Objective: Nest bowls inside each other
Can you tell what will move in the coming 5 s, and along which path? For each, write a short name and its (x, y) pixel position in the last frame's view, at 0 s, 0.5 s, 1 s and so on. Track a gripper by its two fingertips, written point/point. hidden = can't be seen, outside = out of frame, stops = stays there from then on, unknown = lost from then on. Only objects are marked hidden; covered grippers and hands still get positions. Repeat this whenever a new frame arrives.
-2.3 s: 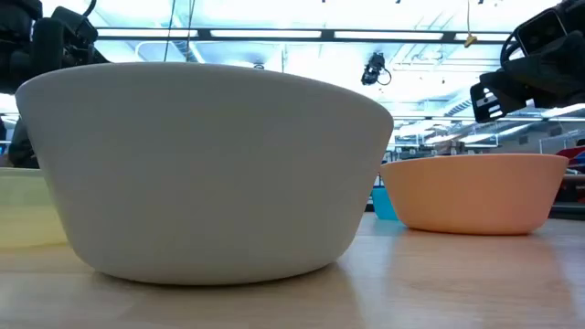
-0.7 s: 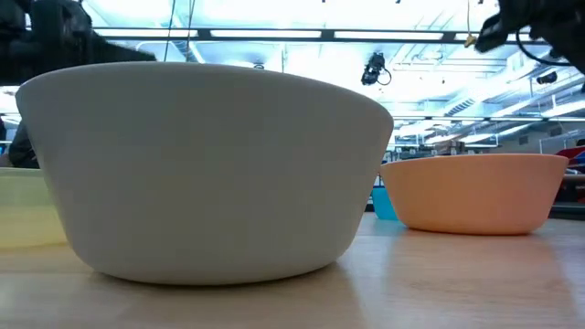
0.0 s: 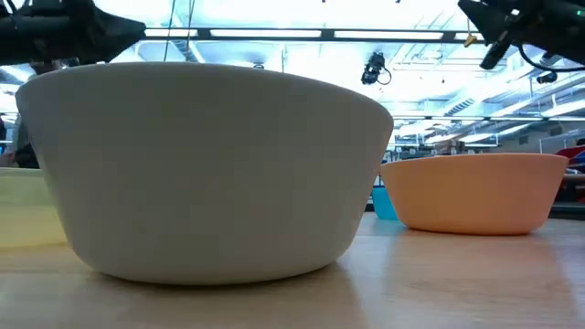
orange bowl: (474, 194) (474, 194) (474, 194) (474, 194) (474, 194) (474, 194) (474, 194) (462, 186) (400, 146) (338, 106) hidden
robot's left gripper: (144, 30)/(145, 24) (145, 19)/(145, 13) (176, 29)/(176, 25) (182, 58)/(182, 56) (176, 83)/(175, 82) (182, 77)/(181, 75) (184, 76)/(184, 74) (192, 77)/(191, 75) (203, 76)/(203, 75) (205, 74)/(205, 73) (215, 61)/(216, 60)
robot's right gripper: outside (456, 12)/(454, 24) (432, 31)/(431, 44) (374, 41)/(379, 48) (389, 89)/(394, 91) (449, 113)/(454, 115) (491, 162)/(495, 159) (485, 203)/(489, 201) (456, 157)/(456, 157) (357, 89)/(357, 89) (330, 136)/(330, 136)

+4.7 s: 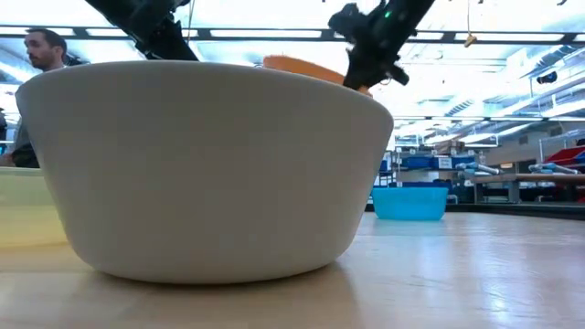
beige bowl: (205, 172) (205, 172) (205, 172) (205, 172) (205, 172) (205, 172) (205, 172) (205, 172) (205, 172) (207, 172) (270, 11)
robot's left gripper: (205, 75)/(206, 74) (219, 54)/(220, 52) (222, 48)/(223, 46) (223, 45)/(225, 43) (223, 46)/(224, 44) (216, 55)/(218, 54) (162, 84)/(158, 79) (129, 79)/(122, 71) (131, 80)/(123, 72) (134, 82)/(127, 75) (175, 37)/(168, 29)
robot's right gripper: (341, 101)/(341, 101) (325, 149)/(325, 149) (312, 140)/(312, 140) (318, 140)/(318, 140) (309, 158)/(311, 159) (308, 134)/(317, 140) (373, 85)/(380, 106) (342, 100)/(353, 127) (320, 147)/(335, 170) (287, 192)/(300, 207) (293, 59)/(294, 59)

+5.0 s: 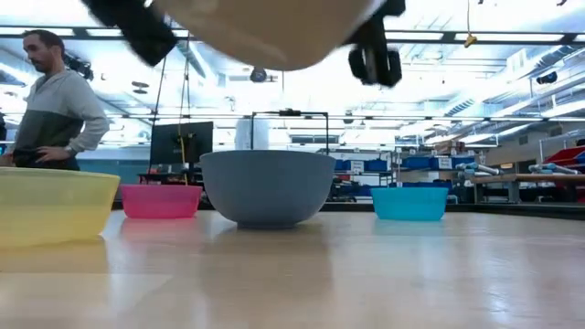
beige bowl: (270, 11) (284, 109) (284, 137) hidden hidden hidden hidden hidden (282, 182) stops
blue-gray bowl: (268, 187) (268, 187) (268, 187) (268, 187) (268, 187) (268, 187) (268, 187) (271, 168) (281, 121) (279, 120) (283, 158)
robot's left gripper: (175, 37)/(168, 29) outside (207, 8)/(206, 4) (200, 23)/(201, 20) (190, 31)/(191, 30) (192, 29)/(193, 28) (193, 31)/(194, 30) (193, 31)/(195, 30) (195, 34)/(196, 33) (200, 47)/(202, 47) (200, 47)/(202, 47)
robot's right gripper: (293, 59)/(294, 59) (313, 111)/(313, 111) (308, 146)/(308, 146) (310, 158)/(317, 161) (328, 124)/(337, 131) (327, 130)/(336, 139) (314, 155)/(323, 164) (314, 196)/(322, 202) (322, 138)/(322, 138) (292, 130)/(292, 130) (293, 158)/(296, 159)

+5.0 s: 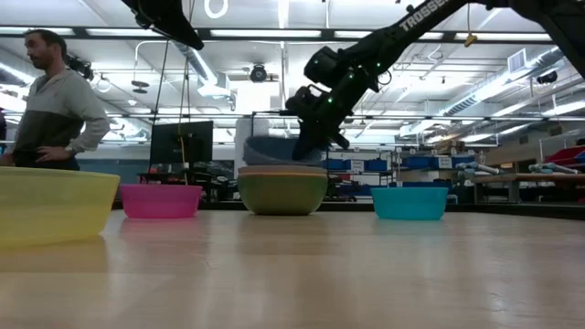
blue-gray bowl: (283, 158) (287, 173) (282, 181) stops
turquoise bowl: (409, 203) (409, 203) (409, 203) (409, 203) (409, 203) (398, 190) (332, 143) (288, 153) (280, 171) stops
robot's left gripper: (200, 47)/(202, 47) (193, 55)/(194, 56) (190, 59)/(192, 60) (191, 59)/(192, 60) (191, 59)/(192, 59) (191, 58)/(193, 59) (193, 56)/(195, 56) (193, 56)/(195, 57) (163, 90)/(165, 91) (151, 142)/(155, 144) (140, 181)/(144, 185)
robot's right gripper: (293, 158)/(296, 159) (306, 141)/(315, 145) (391, 135)/(399, 135) (395, 165)/(401, 168) (389, 195)/(397, 196) (390, 199)/(390, 199) (315, 118)/(315, 118) (274, 134)/(277, 135) (300, 108)/(308, 110) (336, 78)/(343, 80) (335, 79)/(343, 80)

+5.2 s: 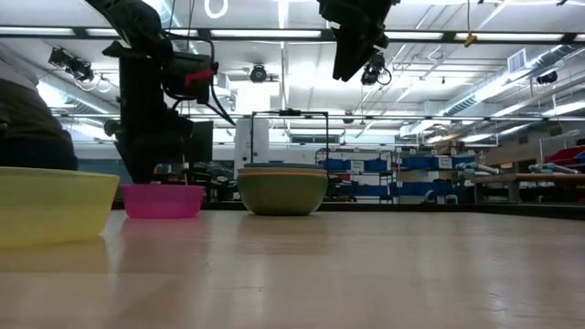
pink bowl: (163, 201) (164, 201) (183, 197) (250, 138) (275, 141) (286, 164) (284, 164) (284, 164) (283, 166) (282, 168) hidden
robot's left gripper: (139, 183)/(144, 187) (151, 179)/(155, 181) (168, 195)/(169, 195) (248, 115)/(248, 115) (273, 157)/(277, 157) (259, 99)/(264, 98) (220, 68)/(224, 67) (212, 57)/(216, 55) (214, 56)/(218, 54) (213, 57)/(217, 55) (208, 60)/(213, 58)
robot's right gripper: (336, 79)/(343, 81) (336, 79)/(343, 81) (335, 79)/(342, 81) (336, 80)/(343, 81) (336, 81)/(343, 82) (388, 94)/(393, 90) (331, 92)/(340, 91) (297, 131)/(307, 137) (311, 155)/(321, 161) (293, 165)/(302, 172) (302, 114)/(309, 122)

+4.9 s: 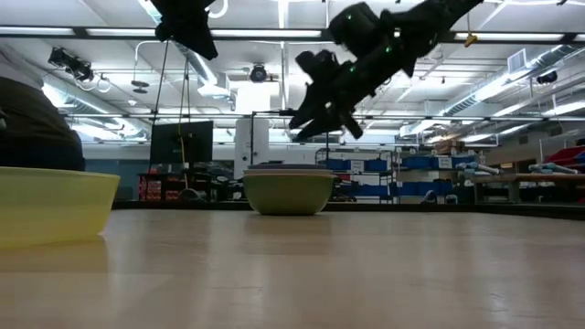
purple bowl: hidden hidden hidden hidden hidden hidden hidden (299, 98) (294, 129) (288, 159) (287, 160)
robot's left gripper: (210, 59)/(215, 57) (180, 76)/(182, 74) (122, 126)/(115, 121) (139, 126)/(134, 121) (152, 116)/(146, 110) (159, 114)/(154, 109) (167, 114)/(162, 110) (204, 84)/(202, 80) (202, 35)/(202, 29) stops
robot's right gripper: (289, 128)/(296, 136) (411, 100)/(417, 108) (556, 83)/(550, 99) outside outside outside (583, 198)/(583, 198) (322, 108)/(322, 108) (296, 148)/(296, 148) (301, 145)/(310, 149) (287, 129)/(297, 133)

